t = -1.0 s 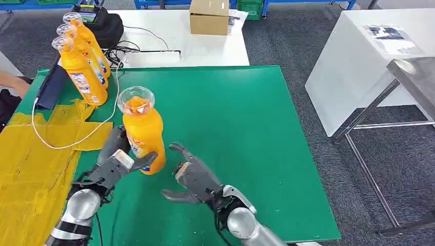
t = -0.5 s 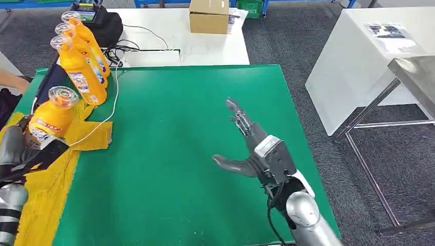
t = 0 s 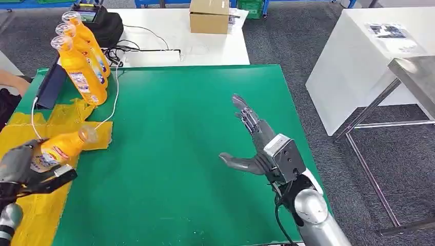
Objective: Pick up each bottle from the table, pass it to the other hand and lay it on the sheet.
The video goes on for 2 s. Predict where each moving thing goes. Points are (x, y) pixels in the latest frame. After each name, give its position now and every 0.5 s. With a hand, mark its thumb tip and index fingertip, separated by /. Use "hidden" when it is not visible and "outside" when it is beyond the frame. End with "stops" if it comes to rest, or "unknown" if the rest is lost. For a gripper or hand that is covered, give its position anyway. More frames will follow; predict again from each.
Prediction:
orange drink bottle: (57, 152) (60, 163) (63, 174) (64, 171) (65, 168)
left robot hand: (61, 166)/(46, 139) (73, 176)/(59, 145) (84, 186)/(72, 150) (61, 165)/(44, 129) (37, 143)/(17, 108)
right robot hand: (220, 156)/(234, 96) (218, 155)/(231, 95) (215, 154)/(228, 95) (231, 155)/(231, 98) (247, 155)/(235, 101)

